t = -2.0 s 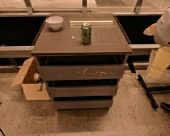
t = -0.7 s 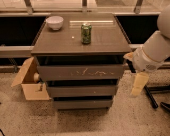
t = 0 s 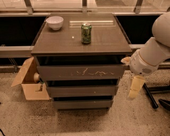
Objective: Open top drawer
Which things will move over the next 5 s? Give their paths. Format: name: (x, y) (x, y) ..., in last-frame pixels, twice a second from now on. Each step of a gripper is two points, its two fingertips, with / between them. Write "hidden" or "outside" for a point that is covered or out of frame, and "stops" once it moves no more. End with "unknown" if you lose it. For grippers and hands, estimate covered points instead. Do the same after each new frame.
grey drawer with scratched front: (81, 58) (81, 58) (81, 58) (81, 58) (81, 58) (81, 58) (81, 58) (81, 58) (81, 58) (81, 59) (82, 62)
robot gripper with yellow fingers: (121, 61)/(130, 99) (116, 65)/(128, 100) (113, 67)/(126, 99) (112, 66)/(125, 97) (110, 64)/(124, 93) (110, 62)/(123, 89) (109, 60)/(121, 86) (108, 60)/(119, 84) (108, 63)/(117, 84) (107, 64)/(112, 79) (105, 69)/(107, 76)

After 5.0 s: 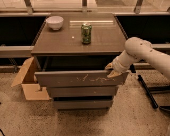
grey drawer with scratched front: (82, 62) (82, 66) (82, 67) (82, 67) (82, 67) (82, 67) (82, 67) (82, 71) (82, 75) (82, 78) (82, 79)
robot gripper with yellow fingers: (105, 69)/(107, 76) (106, 74)/(108, 81) (106, 75)/(108, 82) (106, 75)/(108, 82) (104, 74)/(110, 85) (102, 72)/(113, 91) (101, 70)/(116, 97) (103, 77)/(113, 96) (105, 83)/(110, 95) (106, 88)/(109, 94) (107, 89)/(109, 95)

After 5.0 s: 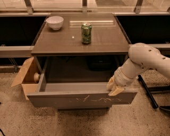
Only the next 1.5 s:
robot gripper with yellow fingers: (107, 89)/(109, 95) (108, 89)/(110, 94) (111, 76)/(120, 94) (114, 62)/(130, 95)

